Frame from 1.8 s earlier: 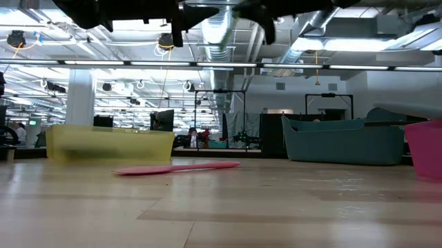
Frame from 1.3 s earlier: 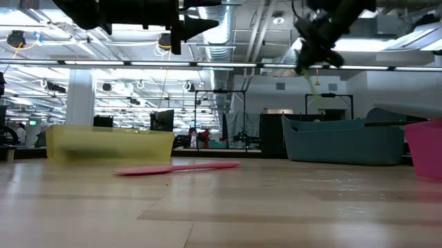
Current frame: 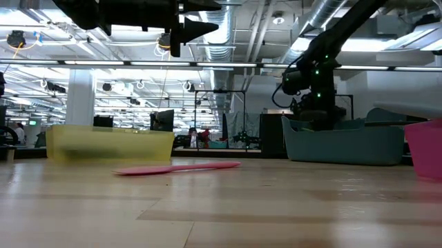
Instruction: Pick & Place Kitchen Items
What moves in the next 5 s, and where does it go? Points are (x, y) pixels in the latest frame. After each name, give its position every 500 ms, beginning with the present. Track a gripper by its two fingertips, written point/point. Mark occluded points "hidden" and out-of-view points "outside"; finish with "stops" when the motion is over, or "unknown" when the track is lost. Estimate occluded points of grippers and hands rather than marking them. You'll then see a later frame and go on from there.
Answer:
pink spatula: (175, 168) (175, 168) (175, 168) (175, 168) (175, 168) (175, 168) (175, 168) (164, 169) stops
robot's left gripper: (217, 25)/(219, 8) (217, 26)/(219, 9) (214, 48)/(217, 33) (194, 80)/(198, 71) (163, 125)/(166, 118) (176, 146)/(183, 145) (162, 167)/(168, 168) (128, 178)/(130, 182) (129, 188)/(130, 189) (134, 177)/(134, 177) (153, 126)/(153, 126)
robot's right gripper: (324, 144)/(325, 143) (322, 146)/(323, 145) (320, 146)/(323, 145) (318, 147)/(325, 144) (313, 118)/(321, 118) (313, 98)/(324, 99) (311, 98)/(322, 100) (310, 97)/(321, 99) (310, 97)/(320, 99) (304, 92)/(311, 97) (260, 52)/(257, 62)

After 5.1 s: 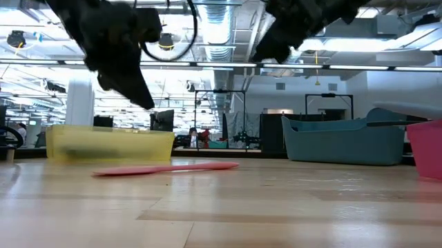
pink spatula: (164, 169) (164, 169) (164, 169) (164, 168) (161, 166) (158, 165) (157, 165) (157, 164) (169, 157) (184, 149) (221, 102)
robot's left gripper: (153, 110)/(153, 110) (149, 71)/(149, 70) (148, 57)/(148, 56) (147, 58)/(147, 57) (141, 63)/(141, 62) stops
robot's right gripper: (254, 50)/(251, 60) (221, 93)/(214, 100) (209, 140)/(201, 143) (214, 182)/(209, 182) (205, 176)/(203, 175) (194, 157)/(193, 156) (207, 171)/(204, 169) (202, 180)/(201, 178) (200, 177)/(200, 177) (213, 147)/(213, 147) (234, 98)/(234, 98)

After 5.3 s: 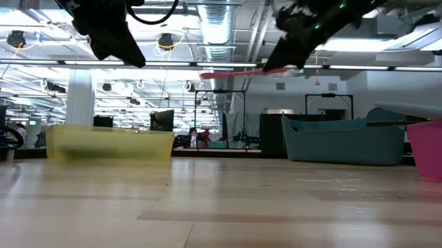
pink spatula: (243, 73) (300, 106) hidden hidden hidden hidden hidden hidden hidden hidden hidden
robot's left gripper: (144, 65)/(144, 64) (149, 64)/(149, 64) (151, 63)/(151, 62) outside outside (101, 1)/(101, 1) (104, 35)/(104, 34) (105, 44)/(105, 43) stops
robot's right gripper: (261, 71)/(262, 72) (312, 69)/(313, 70) (347, 79)/(347, 79) (321, 40)/(321, 40) outside (342, 49)/(342, 49) (337, 70)/(337, 70) stops

